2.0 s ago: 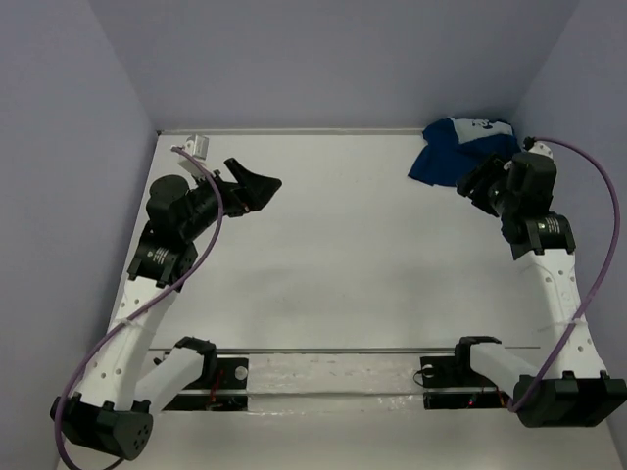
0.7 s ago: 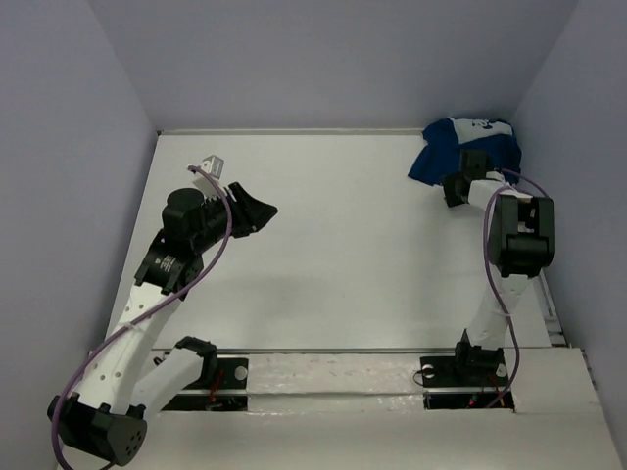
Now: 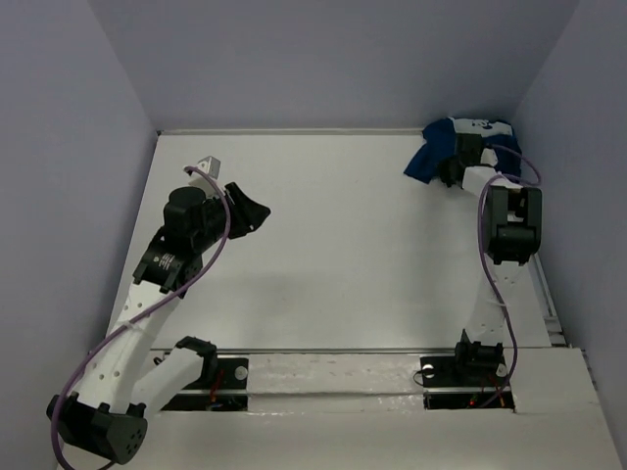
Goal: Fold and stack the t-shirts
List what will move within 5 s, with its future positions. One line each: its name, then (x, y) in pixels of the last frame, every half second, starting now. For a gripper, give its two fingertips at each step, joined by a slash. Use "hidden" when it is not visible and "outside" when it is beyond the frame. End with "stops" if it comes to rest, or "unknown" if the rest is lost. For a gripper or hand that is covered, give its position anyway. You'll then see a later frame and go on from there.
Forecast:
blue t-shirt with white cartoon print: (464, 151) (390, 143) (332, 196) (312, 246) (312, 247) (312, 248) (312, 248) (330, 189) (331, 137) (336, 201) (336, 201)
robot's left gripper: (258, 212)/(268, 209) (243, 198)/(259, 192) (229, 201)/(249, 193) (249, 228)/(262, 221) (240, 241)/(257, 232) (242, 246)/(254, 239) (245, 246)/(245, 246) (235, 95)/(236, 94) (208, 116)/(210, 115) (199, 226)/(228, 208) (211, 231)/(214, 228)
robot's right gripper: (439, 169)/(439, 169) (443, 16)/(443, 16) (397, 201)/(397, 201) (402, 219)/(402, 219) (404, 230)/(404, 230) (405, 234)/(405, 234) (404, 233)/(404, 233) (408, 101)/(408, 101) (415, 154)/(415, 154) (404, 238)/(416, 251) (412, 247)/(424, 256)

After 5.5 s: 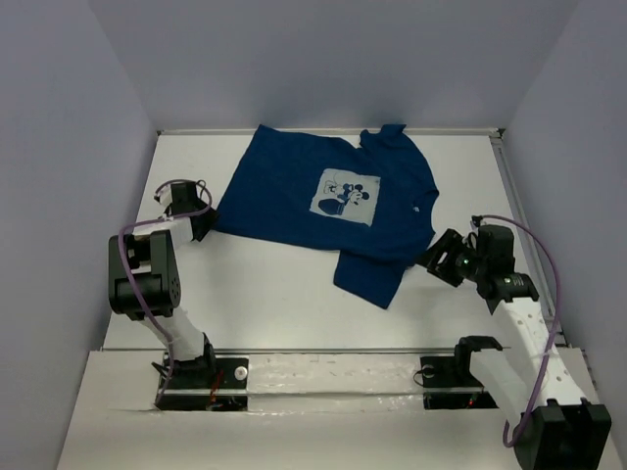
blue t-shirt with white cartoon print: (336, 201) (336, 201) (336, 202) (336, 199) (337, 195) (337, 191) (366, 169) (358, 186) (346, 162) (352, 79) (342, 119)
robot's left gripper: (207, 228)/(215, 218) (211, 222)/(212, 221) (210, 224)/(211, 224) (213, 221)/(213, 220) (212, 218)/(213, 218) (217, 201)/(218, 200) (167, 70)/(168, 69) (166, 49)/(167, 48) (214, 104)/(215, 103) (186, 27)/(187, 26) (198, 159)/(199, 158)
robot's right gripper: (414, 259)/(426, 268) (408, 279)/(420, 290) (389, 300)/(401, 310) (383, 302)/(388, 306) (385, 299)/(388, 302) (403, 251)/(403, 251) (564, 102)/(564, 102) (556, 24)/(556, 24) (458, 61)/(458, 61) outside (438, 192)/(438, 192)

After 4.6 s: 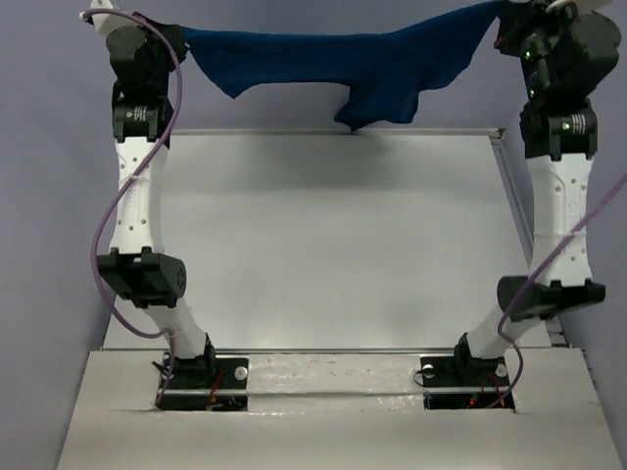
blue t-shirt with white cartoon print: (353, 63) (339, 134) (322, 208) (320, 198) (318, 191) stops
robot's left gripper: (176, 29)/(178, 28) (205, 193)/(206, 192) (209, 247)/(210, 247) (207, 226)/(208, 225) (205, 219)/(206, 218) (194, 224)/(212, 204) (198, 240)/(212, 224) (208, 239)/(216, 230) (212, 236)/(213, 234) stops
robot's right gripper: (510, 3)/(510, 3) (428, 234)/(428, 234) (417, 281)/(417, 281) (417, 210)/(417, 210) (412, 174)/(412, 174) (393, 166)/(410, 174) (407, 192)/(414, 196) (404, 206)/(411, 210) (400, 208)/(409, 213) (405, 208)/(405, 208) (406, 195)/(406, 195)

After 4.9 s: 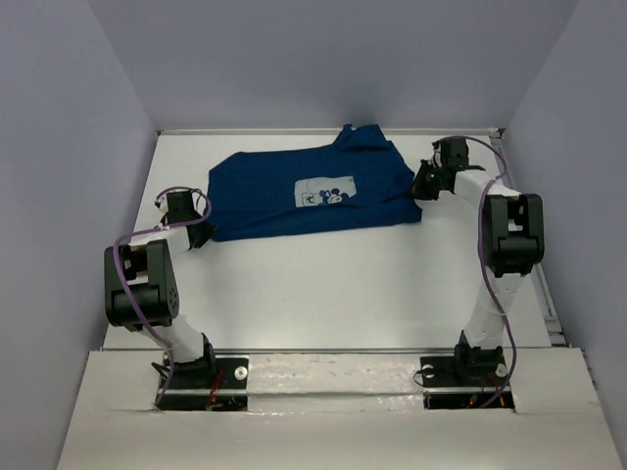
blue t-shirt with white cartoon print: (316, 188) (315, 189) (315, 189) (315, 189) (328, 209) (333, 218) stops
robot's left gripper: (208, 235)/(209, 234) (207, 235)/(208, 234) (206, 236)/(207, 235) (206, 236)/(207, 235) (210, 252)/(211, 251) (200, 272)/(223, 247) (232, 234)/(254, 221) (232, 240)/(254, 228) stops
robot's right gripper: (406, 195)/(406, 195) (401, 196)/(413, 201) (410, 215)/(423, 223) (411, 219)/(413, 221) (432, 251)/(432, 251) (436, 257)/(454, 275) (399, 240)/(404, 244) (396, 243)/(402, 247) (396, 248)/(402, 251) (395, 240)/(395, 240) (383, 221)/(383, 221)

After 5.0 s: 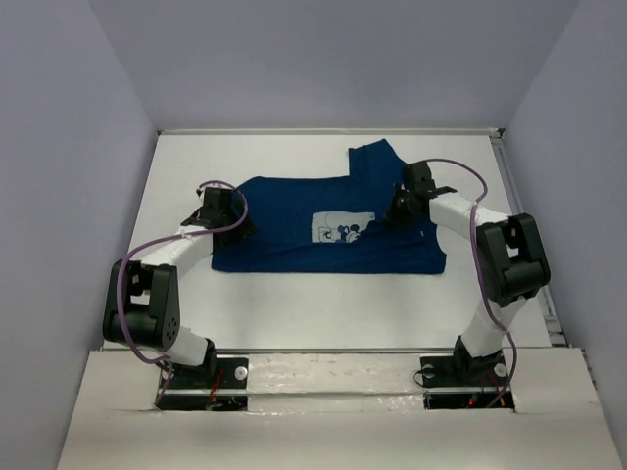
robot's left gripper: (230, 241)/(251, 230) (227, 217)/(249, 206) (207, 195)/(225, 182) (228, 192)/(242, 183) (242, 189)/(243, 188) (256, 216)/(284, 212) (266, 199)/(281, 196) (271, 213)/(284, 210) (264, 213)/(277, 210) (269, 214)/(277, 212) (273, 209)/(274, 209)
robot's right gripper: (383, 221)/(383, 221) (366, 205)/(369, 206) (376, 197)/(376, 197) (376, 224)/(376, 224) (371, 226)/(371, 226) (370, 228)/(370, 228) (370, 229)/(370, 229) (372, 232)/(372, 232) stops

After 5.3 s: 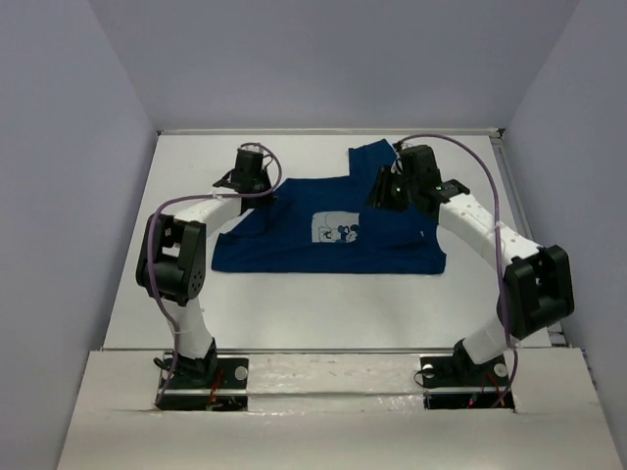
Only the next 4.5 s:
blue t-shirt with white cartoon print: (337, 221) (335, 218) (333, 218) (333, 218) (333, 219) (331, 221) (329, 225) (328, 232) (328, 236) (328, 238)
robot's left gripper: (272, 199)/(273, 199) (260, 165)/(261, 165) (249, 167)/(250, 167) (249, 170)/(251, 170) (248, 170)/(249, 169) (223, 171)/(225, 170) (224, 172)/(225, 172) (226, 189)/(227, 188) (223, 205)/(224, 205) (218, 200)/(219, 199)
robot's right gripper: (368, 200)/(378, 202) (391, 152)/(401, 156) (381, 141)/(397, 148) (381, 140)/(387, 145) (386, 145)/(386, 145) (403, 152)/(403, 152) (417, 174)/(417, 174) (423, 202)/(423, 202) (426, 233)/(426, 233) (429, 248)/(429, 248)

